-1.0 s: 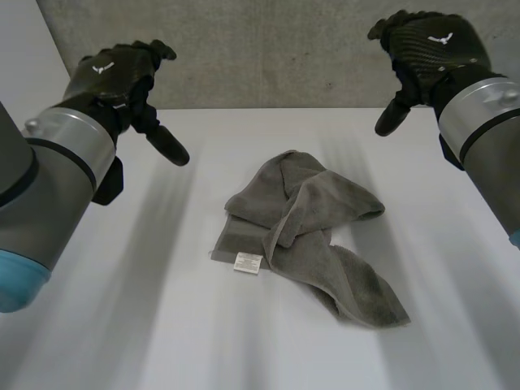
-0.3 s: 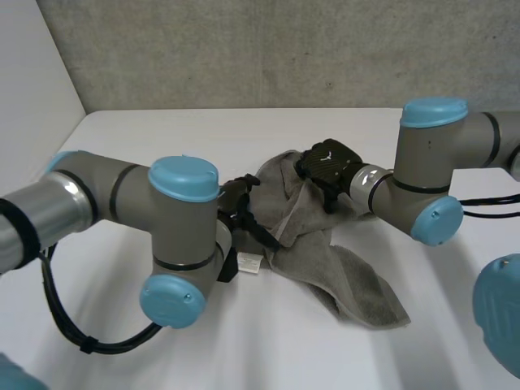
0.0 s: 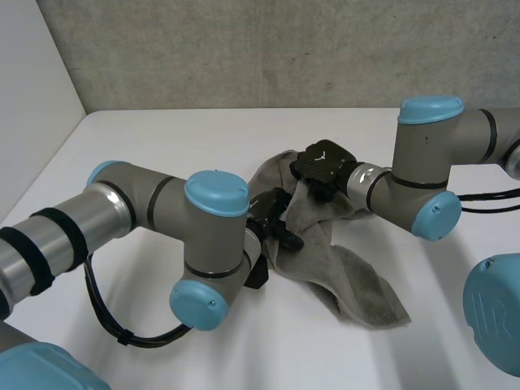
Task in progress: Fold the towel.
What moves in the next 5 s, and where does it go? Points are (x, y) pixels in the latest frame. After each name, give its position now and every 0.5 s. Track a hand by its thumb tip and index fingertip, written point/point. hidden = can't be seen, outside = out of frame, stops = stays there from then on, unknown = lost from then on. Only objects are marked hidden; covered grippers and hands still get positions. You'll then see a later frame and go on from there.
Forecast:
gray towel: (307, 236) (297, 156) (247, 142) (266, 189) (297, 196) (309, 201) (284, 136) (253, 70) (251, 178) (255, 194) (252, 199)
left hand: (299, 245)/(288, 197) (253, 83)/(243, 55) (197, 96)/(197, 69) (198, 190)/(189, 137) (189, 218)/(174, 164) (179, 252)/(172, 215) outside outside (149, 194)/(148, 172) (142, 229)/(146, 206) (130, 247)/(137, 224)
right hand: (317, 193)/(295, 174) (364, 10)/(349, 3) (312, 108)/(296, 79) (345, 170)/(334, 146) (397, 154)/(393, 133) (418, 142)/(414, 123) outside outside (384, 187)/(371, 174) (422, 216)/(410, 205) (432, 209)/(422, 198)

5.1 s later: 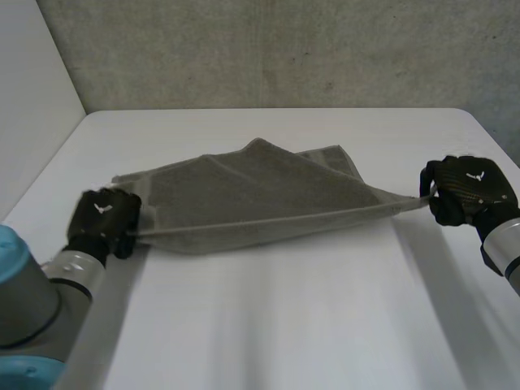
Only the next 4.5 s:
gray towel: (252, 200) (255, 203) (259, 205) (261, 204) (258, 210) (264, 210) (292, 212) (321, 214) (300, 215) (280, 216)
left hand: (128, 250)/(135, 227) (133, 223)/(140, 202) (138, 196)/(144, 178) (145, 178)/(150, 153) (150, 194)/(156, 125) (128, 212)/(130, 133) (132, 219)/(133, 139) (136, 226)/(137, 146) (145, 222)/(148, 140) (152, 219)/(155, 135)
right hand: (434, 207)/(424, 197) (418, 192)/(406, 179) (401, 177)/(388, 161) (388, 166)/(374, 141) (386, 178)/(366, 122) (407, 221)/(385, 170) (433, 189)/(417, 152) (458, 157)/(449, 134) (371, 184)/(351, 146) (302, 210)/(273, 158)

